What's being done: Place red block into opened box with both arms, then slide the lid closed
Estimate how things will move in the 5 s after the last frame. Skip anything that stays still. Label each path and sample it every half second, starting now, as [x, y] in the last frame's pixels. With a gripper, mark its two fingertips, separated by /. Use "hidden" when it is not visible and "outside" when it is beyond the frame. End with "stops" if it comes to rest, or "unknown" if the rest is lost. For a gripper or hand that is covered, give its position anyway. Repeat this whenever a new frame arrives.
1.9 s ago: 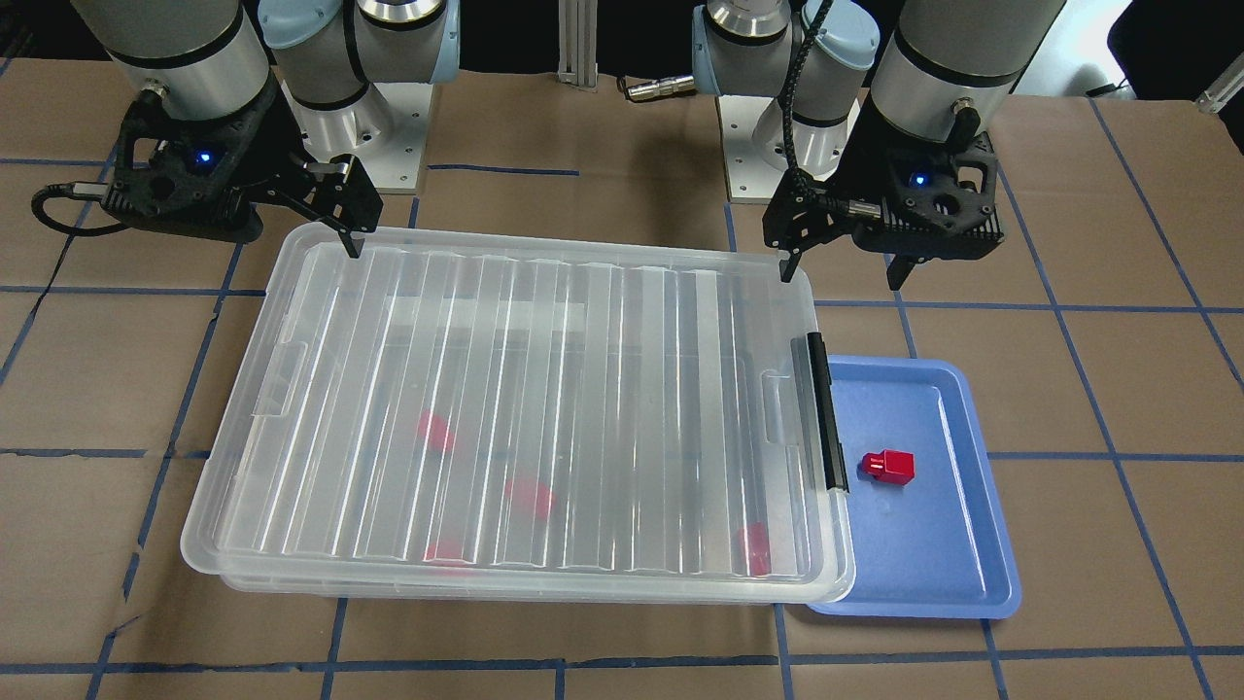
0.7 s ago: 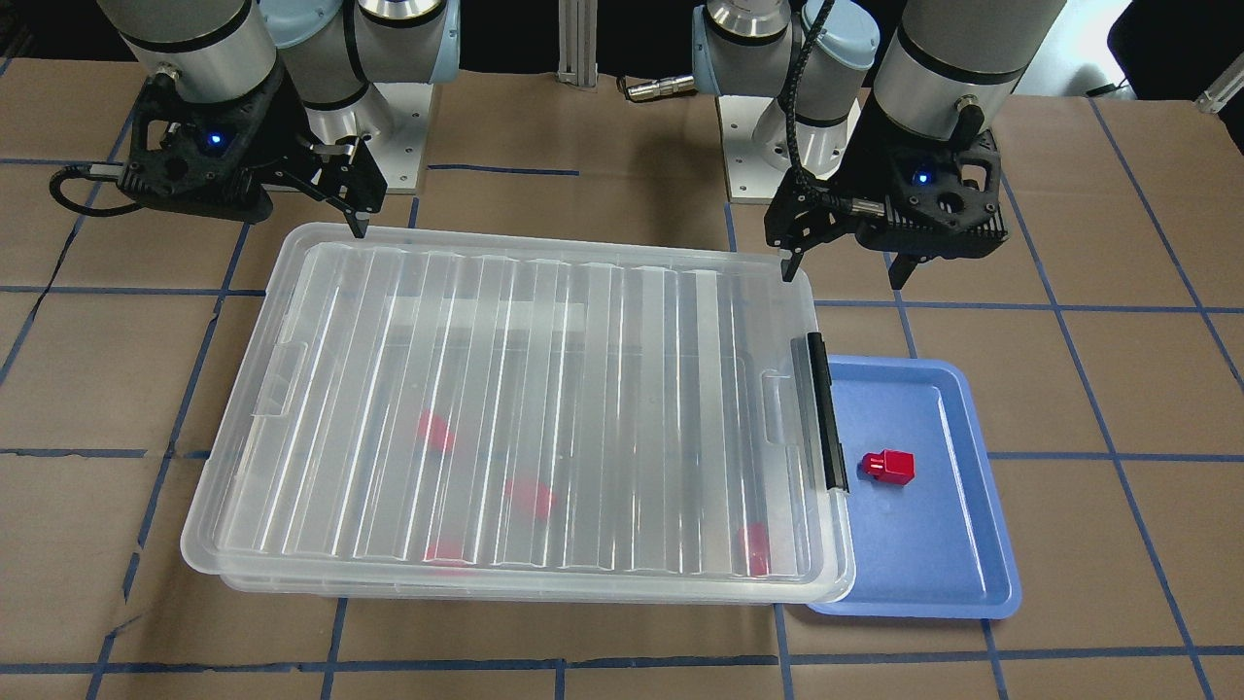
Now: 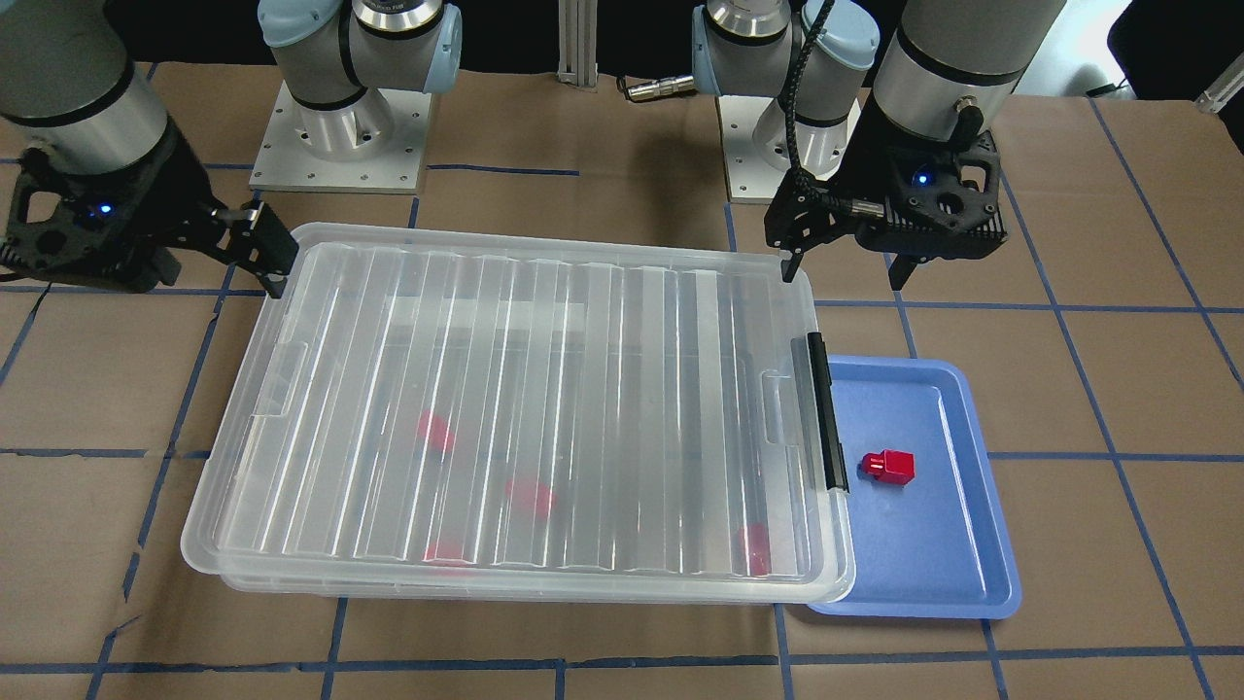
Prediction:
clear plastic lid: [529, 408] [529, 408] [526, 407] [516, 405] [479, 407] [438, 408] [395, 407] [355, 406] [318, 405] [281, 405] [274, 404]
robot's left gripper: [888, 282]/[790, 275] [888, 282]/[790, 275] [888, 282]/[790, 275] [888, 282]/[790, 275] [888, 282]/[790, 275] [887, 283]/[789, 274] [886, 291]/[790, 260] [895, 314]/[813, 258] [888, 325]/[822, 256] [932, 330]/[887, 253] [993, 388]/[967, 307]
robot's right gripper: [281, 287]/[183, 275] [240, 339]/[151, 327] [262, 350]/[179, 339] [263, 344]/[179, 337] [234, 353]/[145, 357] [178, 362]/[84, 367] [141, 360]/[47, 362] [99, 358]/[3, 357] [51, 348]/outside [17, 341]/outside outside

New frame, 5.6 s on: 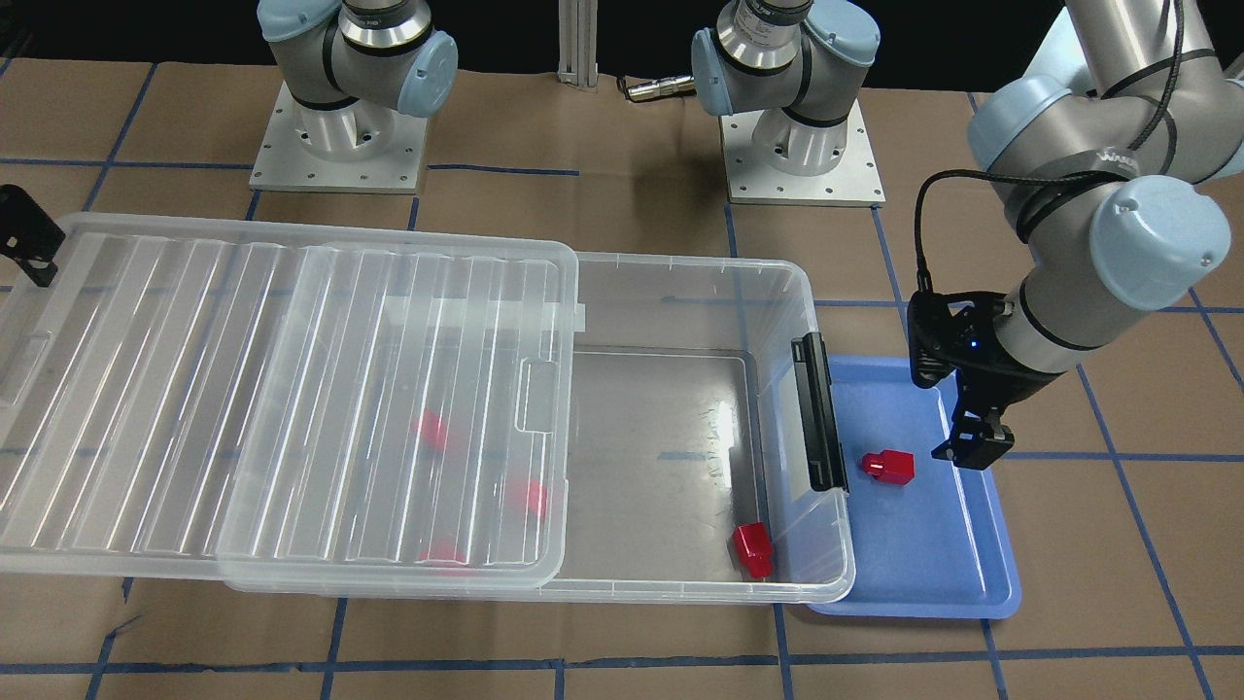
red block: [888, 467] [888, 467] [888, 467] [888, 468] [896, 462] [928, 436] [868, 424] [796, 413] [725, 402] [709, 412] [703, 425]
robot's left gripper: [941, 451]/[933, 376] [905, 480]/[902, 412] [901, 497]/[897, 430] [897, 498]/[894, 437] [903, 484]/[902, 459] [939, 456]/[936, 427] [951, 417]/[947, 387] [818, 399]/[814, 368] [736, 407]/[734, 378] [712, 443]/[711, 417] [705, 451]/[704, 425]
robot's right gripper: [47, 281]/outside [229, 236]/[119, 217] [330, 215]/[224, 202] [349, 214]/[246, 205] [355, 220]/[254, 211] stops

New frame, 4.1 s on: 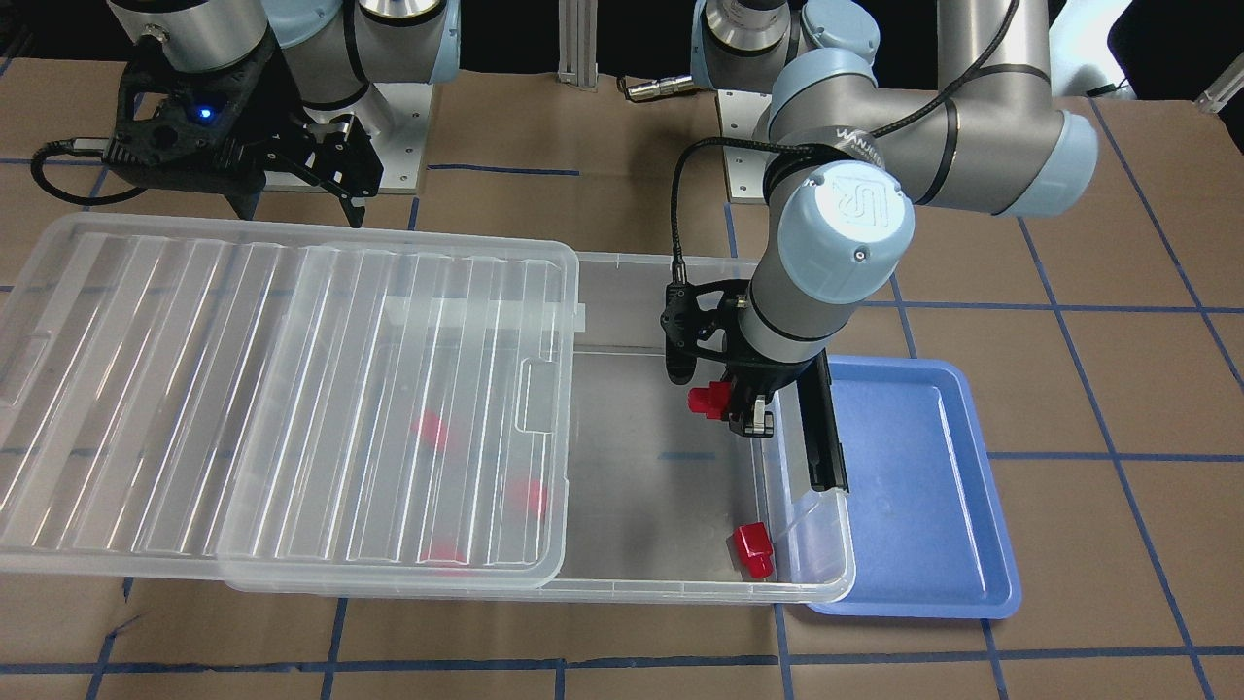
red block: [713, 401] [708, 414] [702, 427] [696, 441] stops
robot's left gripper: [730, 415]/[729, 386] [710, 444]/[709, 419] [705, 453]/[704, 423] [718, 451]/[714, 383] [748, 381]/[741, 302] [793, 291]/[775, 208] [858, 277]/[813, 198] [901, 274]/[819, 216] [903, 287]/[805, 263] [897, 282]/[800, 279] [898, 279]/[802, 280]
robot's right gripper: [354, 220]/[253, 211] [354, 221]/[253, 212] [354, 221]/[254, 212] [351, 222]/[251, 212] [322, 230]/[219, 221] [148, 258]/[43, 251] outside outside outside outside [6, 314]/outside

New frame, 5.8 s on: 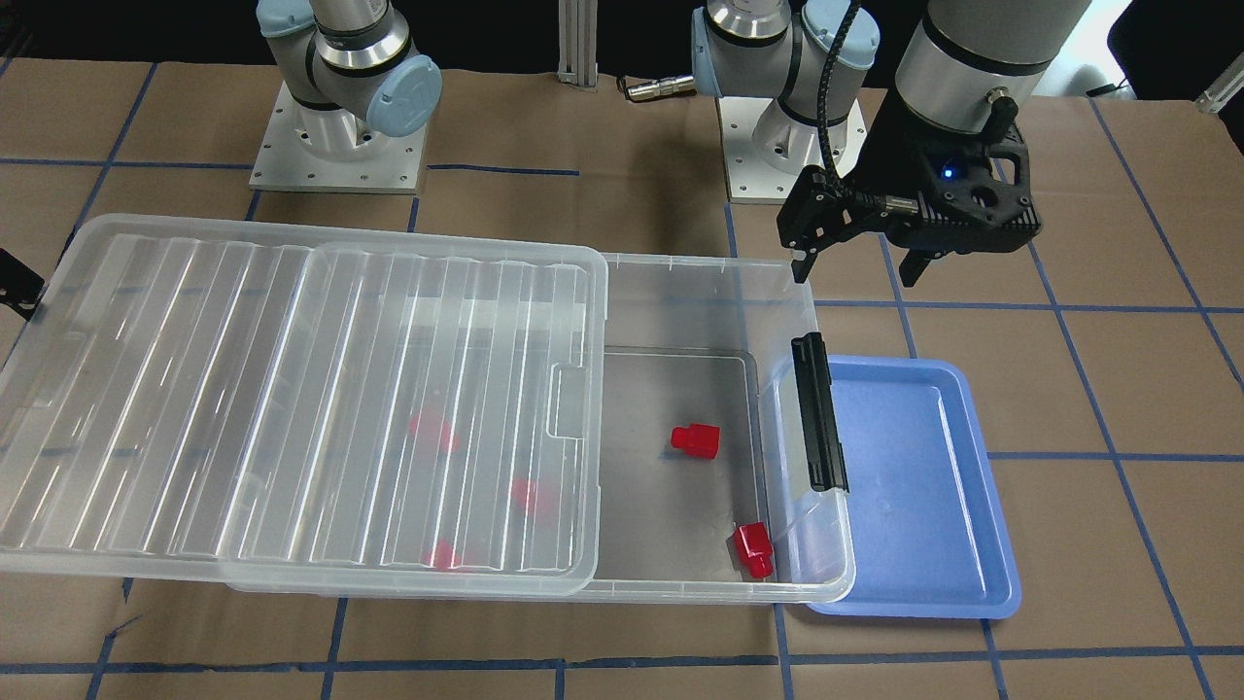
clear plastic lid: [301, 406] [323, 407] [344, 408] [366, 408] [391, 408] [415, 408] [438, 409] [460, 410] [483, 410] [509, 412] [524, 412]
robot's right gripper: [36, 316]/outside [55, 322]/outside [77, 326]/outside [104, 330]/[18, 333] [123, 334]/[37, 339] [145, 339]/[59, 345] [165, 344]/[79, 347] [193, 342]/[109, 342] [205, 339]/[122, 338] [233, 340]/[151, 338] [246, 342]/[165, 340]

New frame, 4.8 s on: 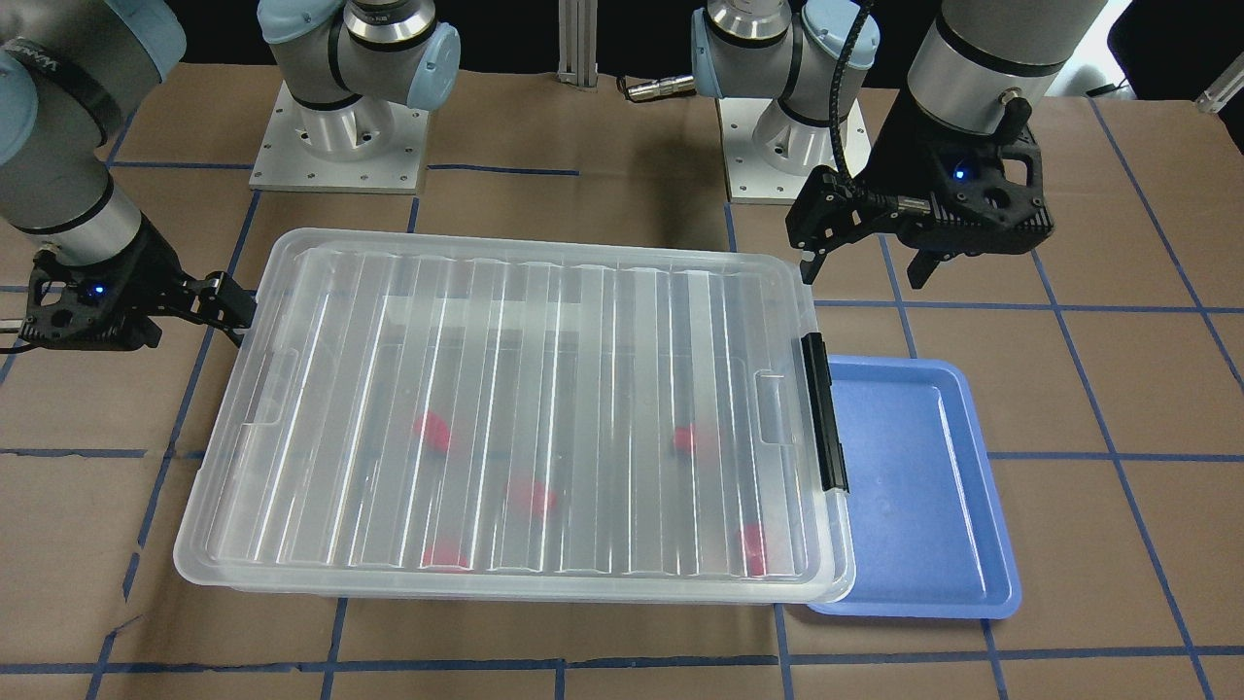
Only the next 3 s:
robot's right gripper: [242, 341]/[161, 339] [244, 342]/[162, 340] [223, 324]/[132, 322] [274, 265]/[176, 258] [362, 229]/[264, 218] stops

